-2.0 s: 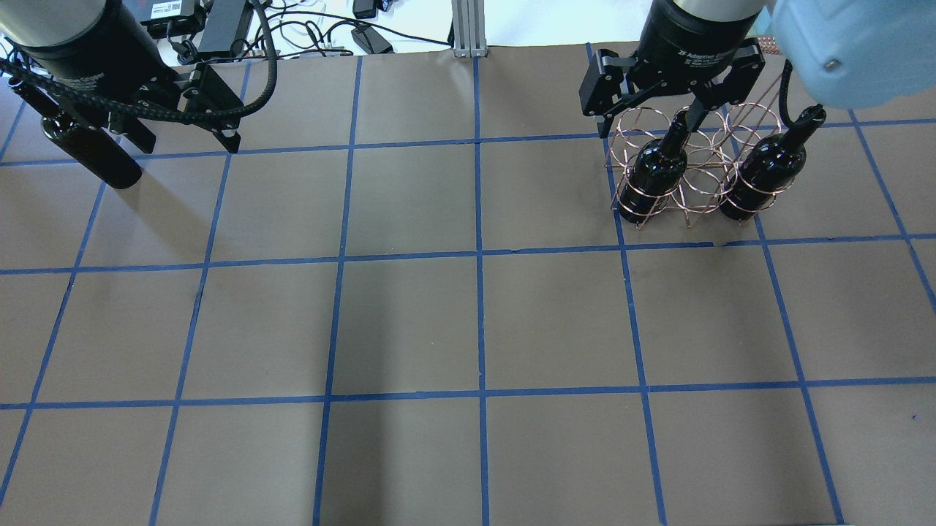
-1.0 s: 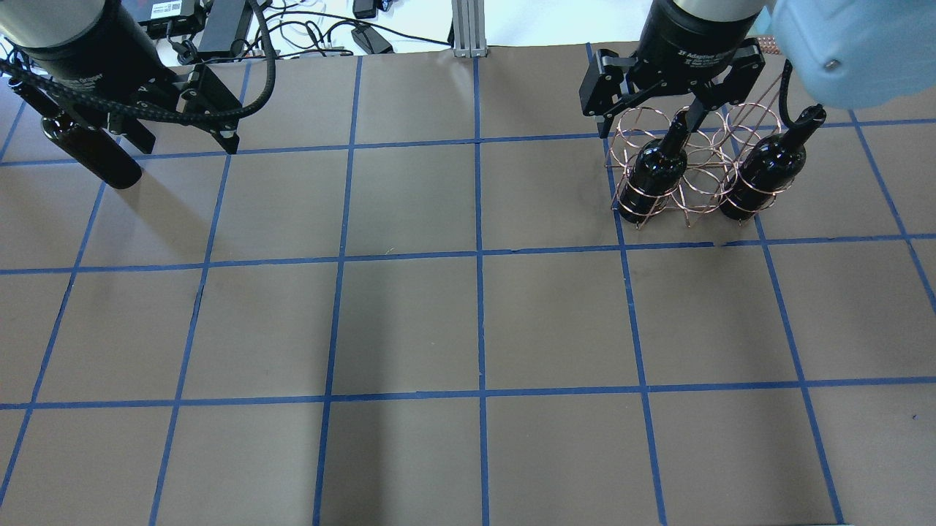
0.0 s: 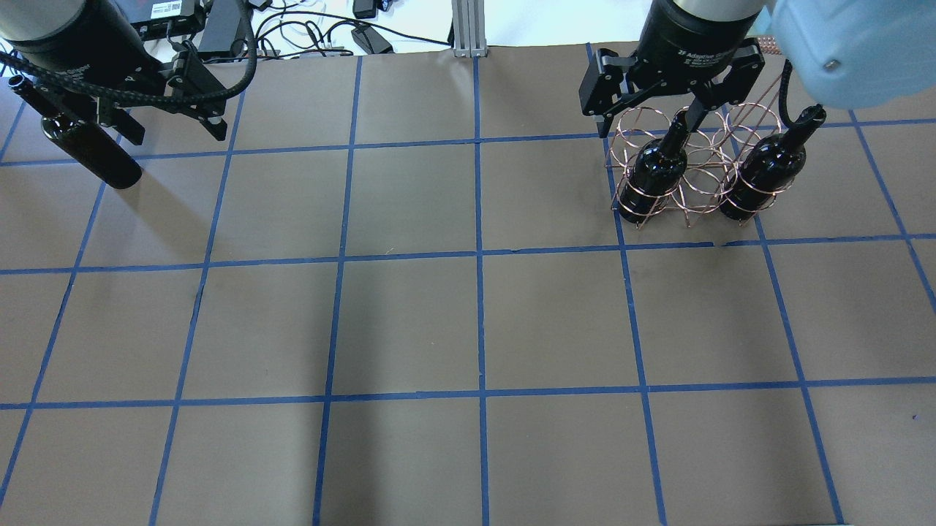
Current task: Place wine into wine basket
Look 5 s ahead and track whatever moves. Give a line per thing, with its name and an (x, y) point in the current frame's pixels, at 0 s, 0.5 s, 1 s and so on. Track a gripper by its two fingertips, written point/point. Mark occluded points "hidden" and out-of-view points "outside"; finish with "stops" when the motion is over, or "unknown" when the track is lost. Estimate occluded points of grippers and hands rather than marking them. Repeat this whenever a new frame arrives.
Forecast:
robot's left gripper: (144, 138)/(221, 133) (111, 126)/(188, 118) (31, 86)/(104, 79) outside/(34, 83) outside/(18, 93) outside/(34, 90) outside/(46, 87) (2, 93)/(55, 88) (15, 96)/(55, 93) (22, 95)/(51, 93) (30, 96)/(49, 95)

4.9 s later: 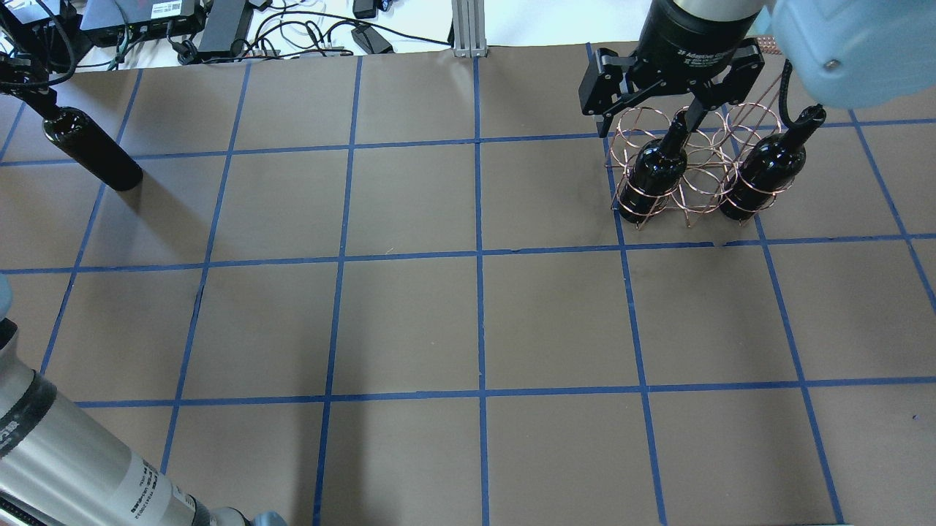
dark wine bottle: (88, 143) (110, 128) (188, 144) (275, 166) (364, 198) (389, 221) (394, 235) (395, 237) stops
robot's left gripper: (30, 97)/(49, 96) (50, 75)/(70, 74) (127, 77)/(148, 76) (229, 109)/(252, 106) (327, 146)/(350, 143) (360, 171)/(383, 170) (366, 188)/(388, 188) (370, 192)/(391, 191) (370, 192)/(392, 191) (364, 192)/(402, 189) (347, 177)/(413, 172)

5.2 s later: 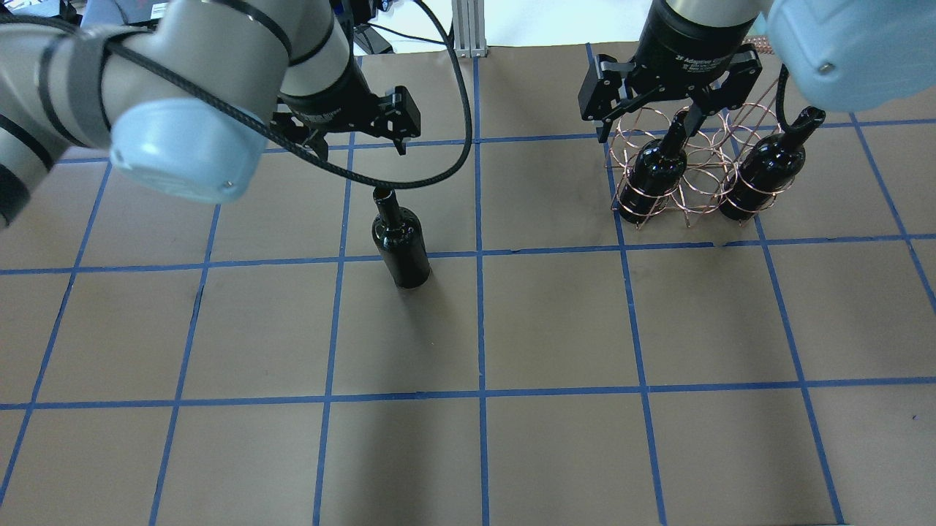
dark wine bottle: (399, 241) (399, 241) (399, 241) (399, 241) (399, 241) (399, 241) (399, 241) (399, 242) (407, 236) (471, 205) (582, 175)
robot's left gripper: (326, 152)/(397, 146) (230, 110)/(307, 96) (146, 117)/(224, 105) (140, 154)/(216, 143) (135, 158)/(212, 146) (136, 164)/(212, 157) (138, 164)/(213, 161) (140, 164)/(214, 161) (140, 165)/(215, 162) (138, 165)/(213, 163) (155, 168)/(232, 161)
robot's right gripper: (603, 134)/(684, 130) (583, 125)/(662, 121) (487, 118)/(561, 125) (389, 122)/(459, 136) (344, 153)/(410, 151) (346, 190)/(407, 176) (362, 210)/(411, 196) (376, 209)/(398, 203) (378, 207)/(400, 200) (445, 162)/(469, 157) (583, 118)/(609, 115)

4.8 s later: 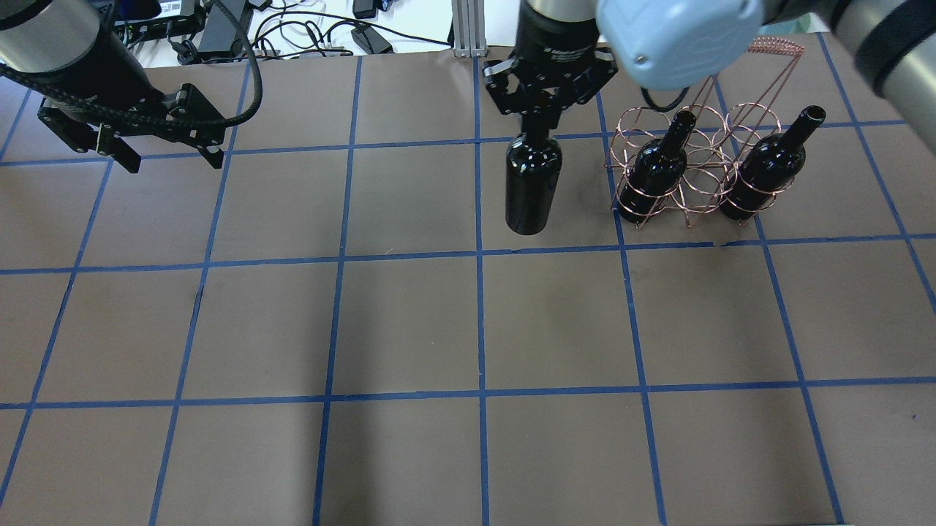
dark wine bottle: (534, 177) (652, 173) (734, 164) (735, 140) (736, 119) (733, 127) (728, 143) (717, 163) stops
robot's left gripper: (141, 167)/(218, 162) (191, 170)/(269, 165) (210, 171)/(288, 169) stops
robot's right gripper: (522, 127)/(548, 124) (670, 118)/(696, 114) (772, 102)/(798, 99) (778, 67)/(803, 64) (761, 60)/(785, 57) (760, 66)/(783, 63) (750, 88)/(772, 85) (739, 102)/(760, 100) (734, 97)/(786, 91) (731, 108)/(807, 105) (645, 140)/(729, 136)

